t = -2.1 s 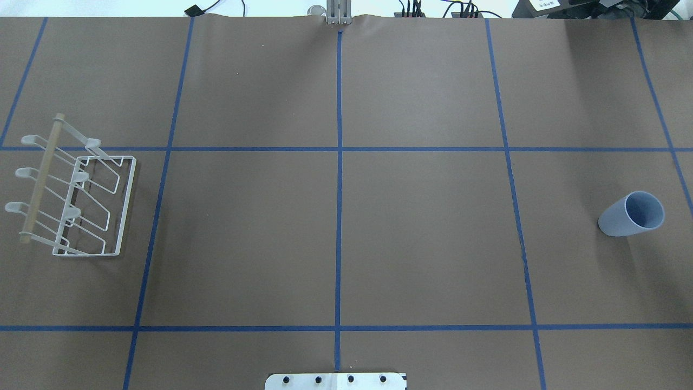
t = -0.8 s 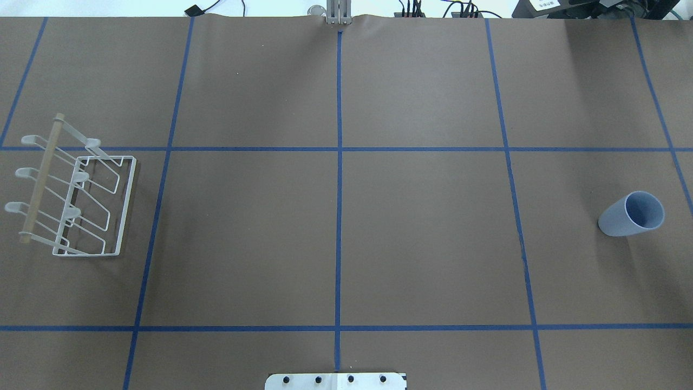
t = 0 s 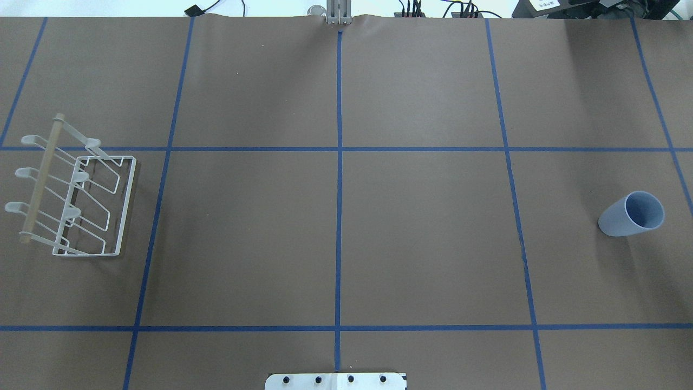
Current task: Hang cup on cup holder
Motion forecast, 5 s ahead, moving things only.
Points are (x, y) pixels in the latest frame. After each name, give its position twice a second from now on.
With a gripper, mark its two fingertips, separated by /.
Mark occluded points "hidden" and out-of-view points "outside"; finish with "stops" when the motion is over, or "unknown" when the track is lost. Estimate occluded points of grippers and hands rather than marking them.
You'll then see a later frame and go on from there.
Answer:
robot's right gripper: outside outside outside outside (674, 172)/outside (652, 185)/(692, 179) (641, 204)/(681, 196) (642, 209)/(682, 202) (638, 213)/(675, 206) (641, 218)/(650, 216) (638, 207)/(640, 207)

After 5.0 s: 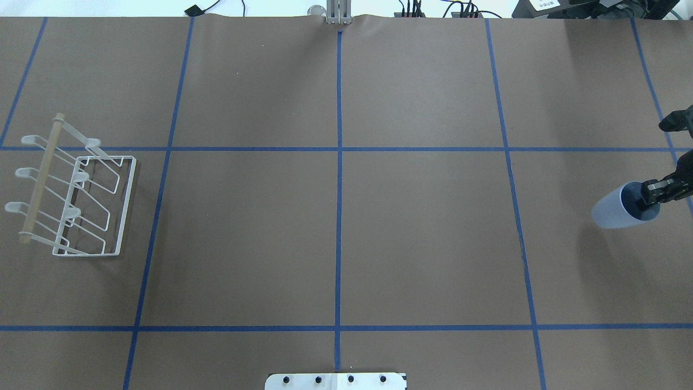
light blue cup: (625, 206) (585, 182) (534, 145) (492, 125) (431, 123) (387, 121) (362, 125) (351, 128) (338, 121) (333, 121) (331, 115)
robot's left gripper: outside outside outside outside/(36, 104) (80, 114)/(116, 89) (179, 137)/(208, 98) (222, 128)/(242, 81) (246, 119)/(242, 58) (273, 128)/(268, 63) (291, 131)/(287, 63) (297, 130)/(292, 58)
robot's right gripper: (639, 207)/(641, 207) (599, 188)/(600, 188) (545, 151)/(547, 152) (500, 138)/(502, 139) (432, 139)/(434, 141) (391, 145)/(392, 148) (372, 157)/(373, 160) (360, 159)/(360, 163) (349, 151)/(349, 155) (344, 153)/(344, 157) (340, 147)/(340, 151)

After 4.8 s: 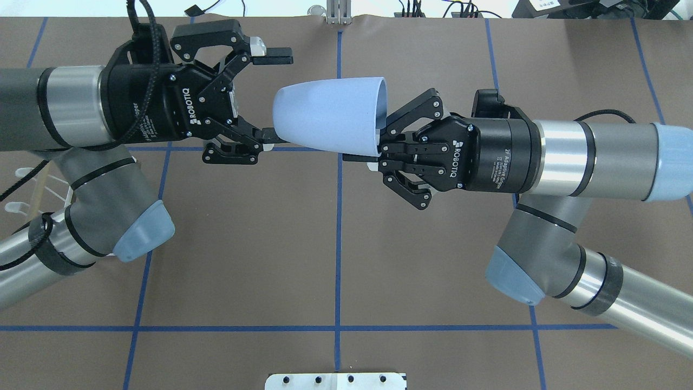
light blue cup: (331, 116) (329, 113) (326, 112) (334, 114) (336, 114) (320, 99) (279, 65) (193, 41) (120, 25) (88, 40) (74, 67)
robot's left gripper: (296, 129)/(291, 58) (301, 134)/(295, 63) (306, 144)/(300, 73) (311, 140)/(307, 84) (308, 138)/(303, 85) (298, 129)/(292, 77) (258, 87)/(252, 40) (172, 60)/(173, 26) (82, 22)/outside (49, 32)/(77, 24) (32, 60)/(65, 59)
robot's right gripper: (341, 149)/(341, 152) (338, 145)/(338, 149) (335, 145)/(335, 148) (341, 125)/(339, 160) (379, 103)/(370, 176) (430, 94)/(414, 163) (479, 82)/(470, 132) (539, 88)/(543, 114) (592, 112)/(610, 121) (620, 122)/(648, 120) (638, 119)/(673, 114)

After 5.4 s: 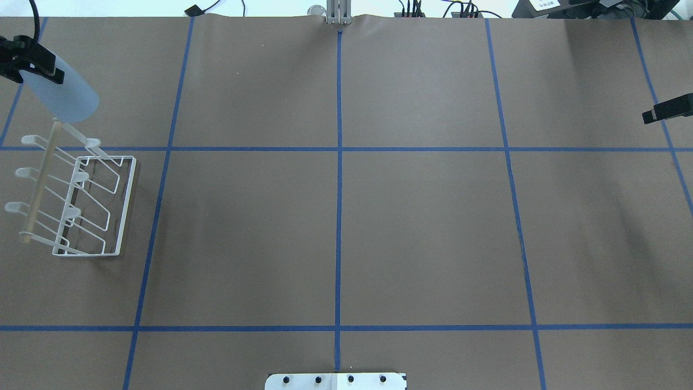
light blue cup: (62, 89) (72, 108) (80, 126) (85, 133) (90, 140) (104, 151) (110, 157) stops
robot's left gripper: (30, 84)/(65, 86) (46, 107)/(79, 110) (49, 113)/(82, 116) (57, 120)/(91, 123) (62, 127)/(95, 131) (64, 131)/(97, 135) (57, 129)/(103, 133) (8, 110)/(55, 119) outside outside outside
robot's right gripper: (647, 119)/(686, 111) (648, 120)/(688, 112) (647, 120)/(687, 113) (647, 120)/(686, 113) (646, 121)/(685, 114) (645, 121)/(684, 114) (643, 119)/(681, 112) (642, 113)/(682, 108) (661, 123)/outside outside outside

